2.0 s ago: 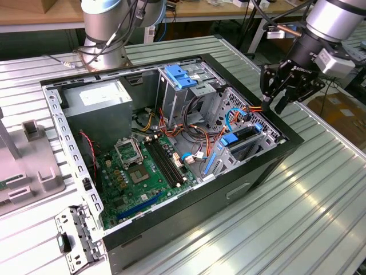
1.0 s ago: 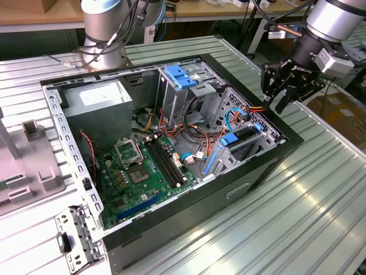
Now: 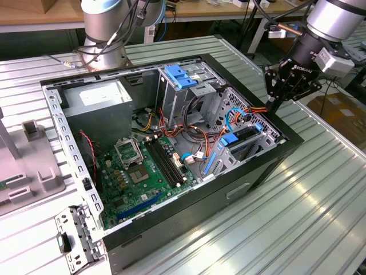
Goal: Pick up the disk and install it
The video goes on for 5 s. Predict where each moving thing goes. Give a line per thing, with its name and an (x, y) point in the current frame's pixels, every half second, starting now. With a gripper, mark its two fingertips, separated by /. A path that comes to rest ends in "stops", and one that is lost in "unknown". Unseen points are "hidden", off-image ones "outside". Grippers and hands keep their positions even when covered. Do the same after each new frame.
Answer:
black SATA power connector: (270, 110) (270, 110) (270, 109) (271, 108) (270, 108) (270, 109) (269, 110) (269, 111) (267, 113) (266, 115) (265, 117)

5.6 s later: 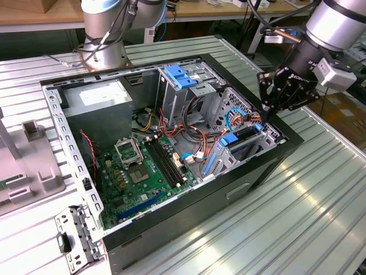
black SATA power connector: (264, 119) (261, 121) (258, 123) (256, 124) (255, 126) (253, 127) (251, 129) (248, 130) (247, 131) stops
gripper: (265, 116)/(268, 117) (262, 118)/(265, 119) (260, 119)/(263, 120) (258, 121)/(261, 121) (256, 122)/(259, 123) (254, 124)/(257, 124) (252, 125)/(255, 125) (250, 126)/(253, 127) (248, 127)/(251, 128) stops

